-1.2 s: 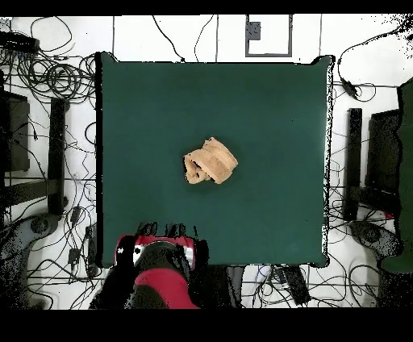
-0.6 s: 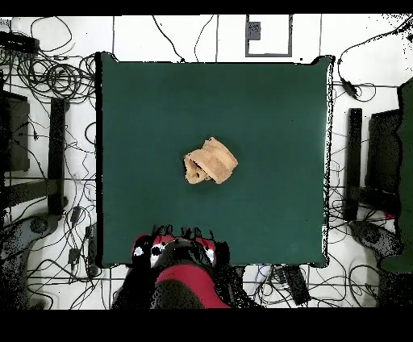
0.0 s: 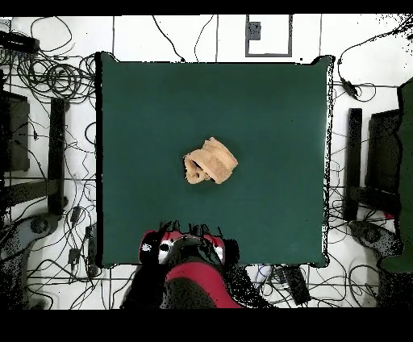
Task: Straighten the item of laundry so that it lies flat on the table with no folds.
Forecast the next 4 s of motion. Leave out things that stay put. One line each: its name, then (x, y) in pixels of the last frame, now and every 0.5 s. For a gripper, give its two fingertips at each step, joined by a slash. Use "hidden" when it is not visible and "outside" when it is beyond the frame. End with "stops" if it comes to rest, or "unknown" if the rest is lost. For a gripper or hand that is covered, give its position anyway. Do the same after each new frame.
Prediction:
gripper: (178, 220)/(199, 223) (205, 216)/(225, 221) (224, 211)/(243, 217) (237, 197)/(255, 204) (244, 182)/(260, 189) (240, 174)/(255, 179) (226, 176)/(241, 179) (216, 186)/(230, 187) (202, 190)/(215, 189)

